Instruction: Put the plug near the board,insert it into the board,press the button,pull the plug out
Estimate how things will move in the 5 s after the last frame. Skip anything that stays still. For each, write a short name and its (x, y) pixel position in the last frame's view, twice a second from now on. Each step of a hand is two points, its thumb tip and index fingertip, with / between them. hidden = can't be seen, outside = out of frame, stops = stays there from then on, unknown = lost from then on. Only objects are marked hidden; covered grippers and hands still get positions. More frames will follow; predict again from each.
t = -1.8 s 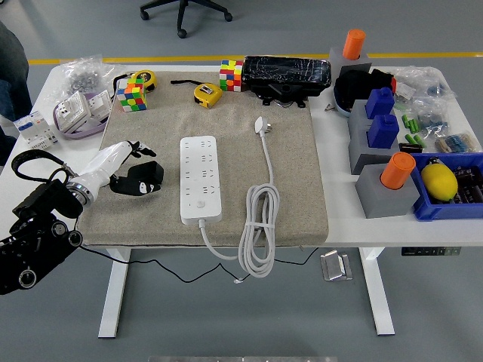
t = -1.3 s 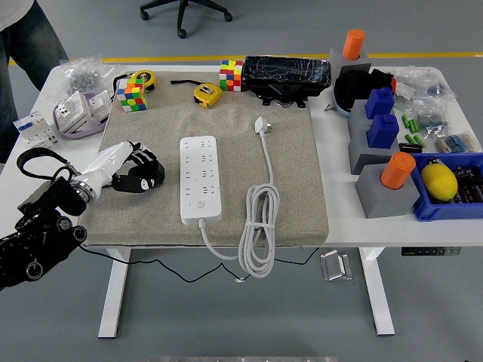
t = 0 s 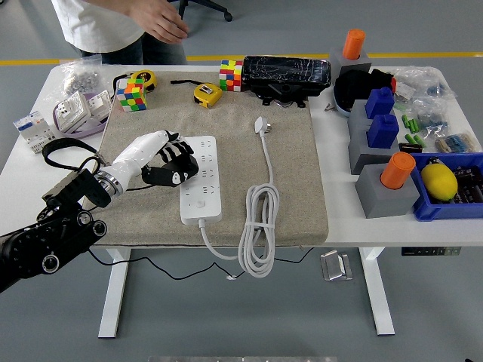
black power adapter plug: (180, 169) (175, 171) stops
left robot hand: (186, 176)/(192, 152) (181, 178)/(187, 155) (178, 179)/(183, 157) (176, 180)/(182, 159) (176, 181)/(182, 159) (176, 181)/(183, 158) (178, 184)/(184, 154) (180, 186)/(184, 151) (174, 185)/(183, 156) (176, 185)/(186, 157) (177, 182)/(188, 156)
human hand on the left: (183, 23)/(189, 32) (209, 80)/(208, 98) (216, 121)/(217, 145) (217, 123)/(219, 146) (217, 123)/(219, 146) (217, 123)/(219, 146) (217, 123)/(219, 145) (217, 123)/(219, 145) (217, 123)/(219, 146) (218, 125)/(217, 146) (220, 135)/(209, 148)

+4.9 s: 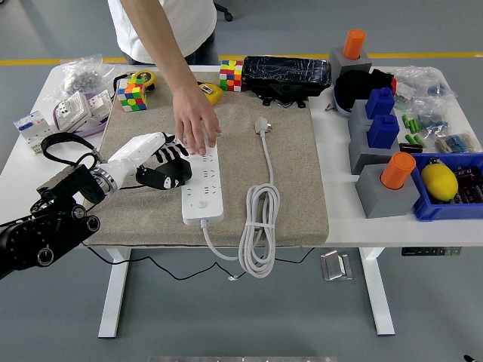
left robot hand: (177, 182)/(188, 155) (176, 182)/(186, 156) (178, 179)/(185, 148) (185, 171)/(181, 131) (176, 185)/(166, 156) (182, 191)/(176, 169) (192, 188)/(181, 164) (211, 184)/(204, 164) (223, 181)/(216, 161) (229, 182)/(222, 162) (220, 192)/(218, 168)
human hand on the left: (220, 132)/(212, 146) (219, 144)/(198, 156) stops

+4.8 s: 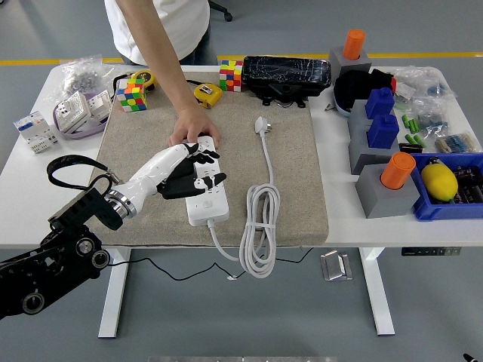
left robot hand: (226, 176)/(220, 157) (212, 215)/(215, 186) (201, 231)/(211, 198) (197, 234)/(210, 203) (203, 227)/(215, 199) (214, 198)/(214, 179) (217, 189)/(213, 172) (212, 217)/(212, 199) (200, 231)/(207, 199) (197, 237)/(207, 203) (199, 230)/(208, 197)

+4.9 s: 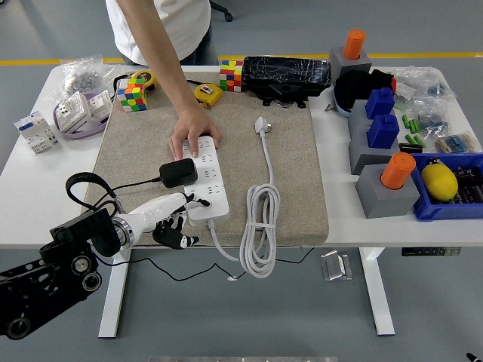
black power adapter plug: (178, 173) (178, 173) (178, 173) (178, 173) (178, 172) (180, 163) (150, 164) (140, 172) stops
left robot hand: (198, 239)/(209, 204) (203, 196)/(206, 168) (206, 165)/(202, 138) (198, 180)/(193, 141) (186, 183)/(185, 158) (186, 176)/(186, 150) (157, 175)/(156, 150) (151, 175)/(144, 139) (146, 131)/(124, 99) (95, 96)/(76, 80) (74, 84)/(60, 73)
human hand on the left: (217, 147)/(195, 156) (217, 147)/(195, 156) (217, 147)/(195, 156) (217, 144)/(196, 154) (217, 133)/(199, 146) (217, 132)/(203, 145) (211, 116)/(198, 133) outside outside outside outside

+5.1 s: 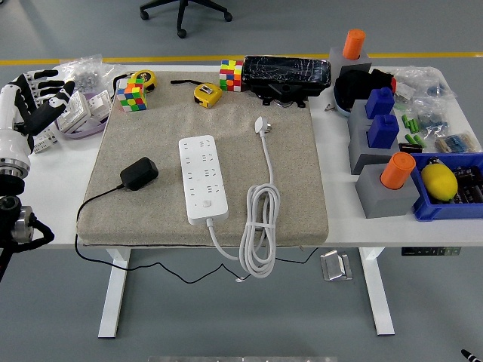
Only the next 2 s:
left robot hand: (72, 83)/(58, 72) (76, 86)/(62, 76) (77, 93)/(65, 83) (76, 98)/(63, 90) (73, 92)/(61, 83)
right robot hand: (454, 360)/(462, 351) (453, 360)/(460, 353) (449, 360)/(457, 357) stops

